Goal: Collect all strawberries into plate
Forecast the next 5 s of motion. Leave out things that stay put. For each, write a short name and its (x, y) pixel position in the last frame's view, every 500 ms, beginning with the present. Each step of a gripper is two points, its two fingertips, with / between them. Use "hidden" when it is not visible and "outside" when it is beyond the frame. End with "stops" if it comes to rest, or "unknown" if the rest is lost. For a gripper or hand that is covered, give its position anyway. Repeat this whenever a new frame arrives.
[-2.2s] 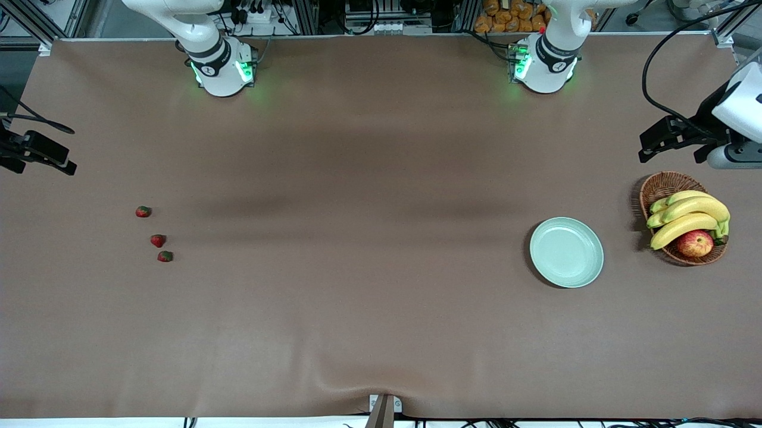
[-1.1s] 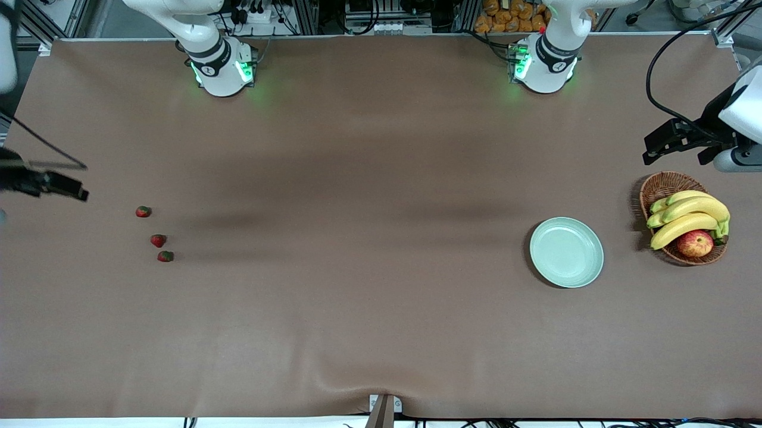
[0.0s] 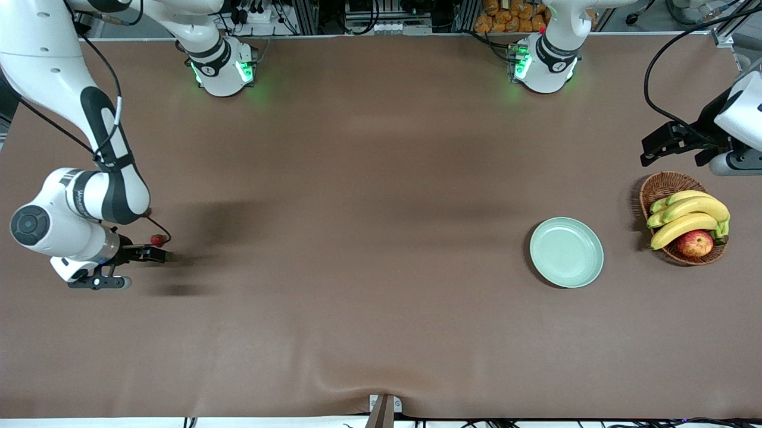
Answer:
red strawberry: (166, 256) hidden hidden hidden hidden (194, 271) hidden hidden hidden hidden (431, 216)
robot's left gripper: (644, 163)/(694, 162) (647, 163)/(696, 162) (647, 163)/(696, 162) (644, 164)/(694, 164) (644, 165)/(694, 165) (647, 165)/(697, 165) (646, 167)/(695, 166) (631, 176)/(678, 176) (599, 203)/(640, 204) (558, 215)/(597, 217) (462, 221)/(497, 217)
robot's right gripper: (129, 259)/(161, 259) (144, 258)/(174, 257) (147, 257)/(177, 256) (156, 257)/(173, 256) (159, 261)/(171, 260) (208, 275)/(220, 269) (317, 263)/(326, 253) (393, 241)/(400, 231) (427, 220)/(433, 210) (422, 236)/(437, 210) (364, 278)/(387, 254)

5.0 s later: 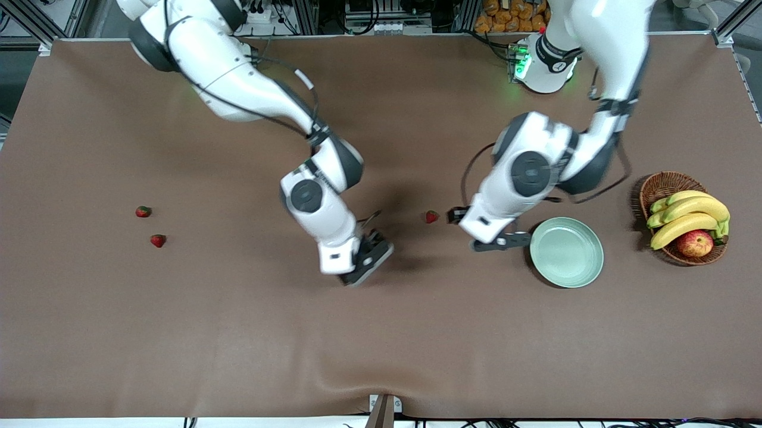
red strawberry: (431, 216) hidden hidden hidden hidden hidden hidden hidden (579, 272) stops
robot's left gripper: (459, 221)/(493, 216) (422, 222)/(452, 214) (415, 225)/(439, 217) (421, 222)/(436, 217) (437, 232)/(447, 228) (514, 250)/(525, 246) (564, 252)/(575, 250) (568, 260)/(602, 253) (617, 241)/(660, 231) (627, 186)/(675, 177) (615, 167)/(665, 163)
robot's right gripper: (360, 280)/(384, 256) (289, 296)/(318, 277) (203, 266)/(237, 252) (143, 234)/(177, 227) (132, 236)/(165, 232) (121, 242)/(153, 241) (132, 244)/(162, 242) (139, 239)/(169, 237) (151, 239)/(162, 239) (184, 258)/(194, 255) (270, 266)/(279, 260)

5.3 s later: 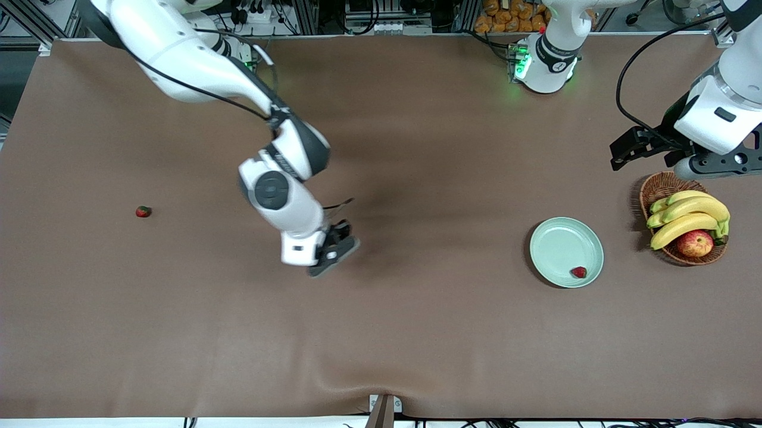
robot's left gripper: (615, 167)/(664, 163) (615, 166)/(664, 162) (606, 167)/(653, 164) (579, 186)/(623, 184) (492, 216)/(529, 210) (429, 219)/(459, 207) (422, 218)/(448, 203) (427, 211)/(447, 200) (438, 215)/(446, 210) (511, 252)/(519, 246) (565, 259)/(575, 255)
robot's right gripper: (334, 256)/(343, 249) (396, 233)/(403, 226) (421, 212)/(430, 202) (410, 227)/(433, 206) (338, 253)/(368, 236) (261, 265)/(296, 254) (185, 261)/(222, 258) (125, 248)/(160, 252) (95, 218)/(127, 227) (106, 210)/(135, 220) (122, 213)/(150, 222)

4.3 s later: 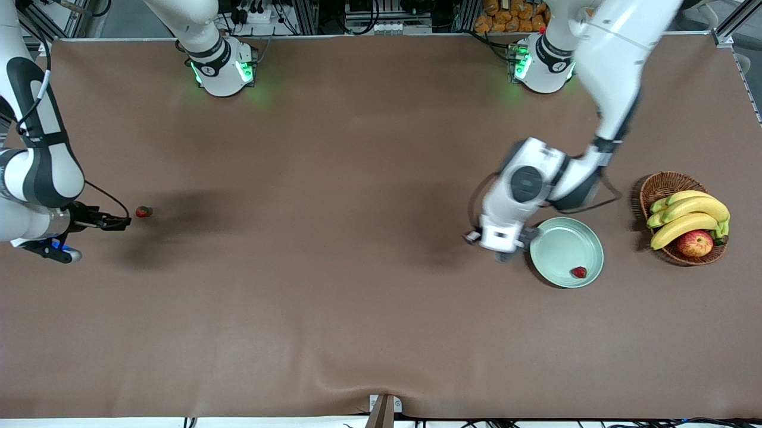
red strawberry: (143, 212) (143, 212) (143, 212) (143, 212) (143, 212) hidden hidden hidden (377, 264) hidden hidden
robot's left gripper: (478, 240)/(486, 235) (550, 259)/(559, 254) (572, 264)/(592, 256) (579, 252)/(615, 241) (553, 239)/(593, 230) (548, 226)/(590, 217) (505, 215)/(545, 204) (454, 222)/(490, 211) (443, 228)/(478, 217) stops
robot's right gripper: (99, 210)/(128, 220) (116, 213)/(144, 222) (127, 211)/(153, 220) (126, 208)/(151, 218) (136, 210)/(150, 216) (147, 222)/(155, 225) (203, 261)/(214, 258) (308, 274)/(317, 267) (372, 268)/(380, 260) (385, 263)/(393, 256) (373, 277)/(391, 261)

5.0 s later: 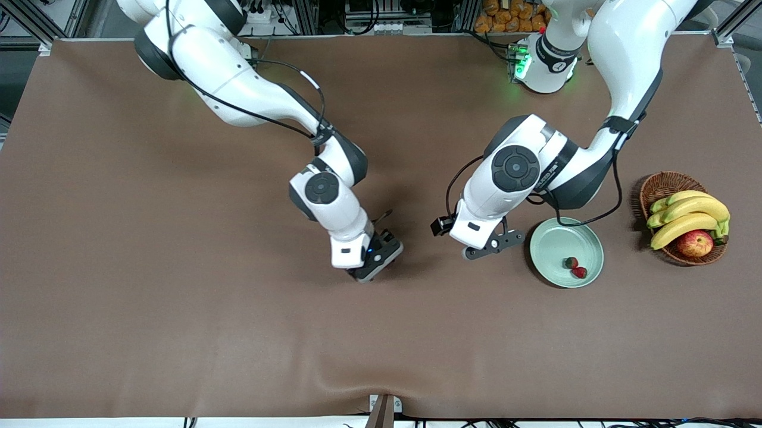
red strawberry: hidden hidden (383, 263) hidden hidden hidden hidden hidden (539, 254) stops
robot's left gripper: (442, 232)/(475, 220) (420, 242)/(451, 230) (383, 261)/(412, 249) (375, 263)/(397, 256) (380, 263)/(391, 260) (392, 277)/(402, 274) (469, 279)/(479, 273) (544, 255)/(555, 251) (547, 257)/(575, 249) (586, 248)/(626, 238) (606, 218)/(650, 205)
robot's right gripper: (370, 279)/(389, 261) (261, 295)/(297, 277) (127, 245)/(173, 240) (62, 186)/(107, 187) (45, 150)/(94, 150) (44, 144)/(92, 144) (36, 143)/(85, 145) (55, 145)/(104, 143) (52, 144)/(100, 144) (51, 143)/(99, 143) (43, 137)/(91, 139)

